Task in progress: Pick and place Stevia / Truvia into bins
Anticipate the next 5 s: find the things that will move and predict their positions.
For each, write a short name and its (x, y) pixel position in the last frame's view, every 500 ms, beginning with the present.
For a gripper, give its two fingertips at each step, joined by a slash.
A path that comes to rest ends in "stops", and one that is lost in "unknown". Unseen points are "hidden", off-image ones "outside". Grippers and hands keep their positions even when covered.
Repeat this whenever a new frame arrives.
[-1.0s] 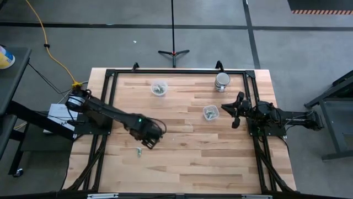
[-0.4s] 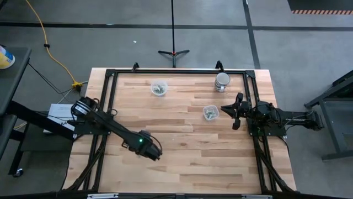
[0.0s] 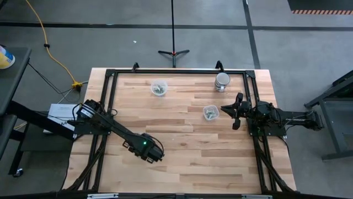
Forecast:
robot's left gripper: (136, 151)/(142, 156) (149, 138)/(149, 139) (158, 92)/(159, 93) (160, 85)/(163, 88) (182, 96)/(184, 104) (147, 106)/(148, 114) (135, 106)/(136, 114) (136, 106)/(137, 114) (137, 118)/(137, 119) (138, 122)/(138, 123) (139, 113)/(138, 122)

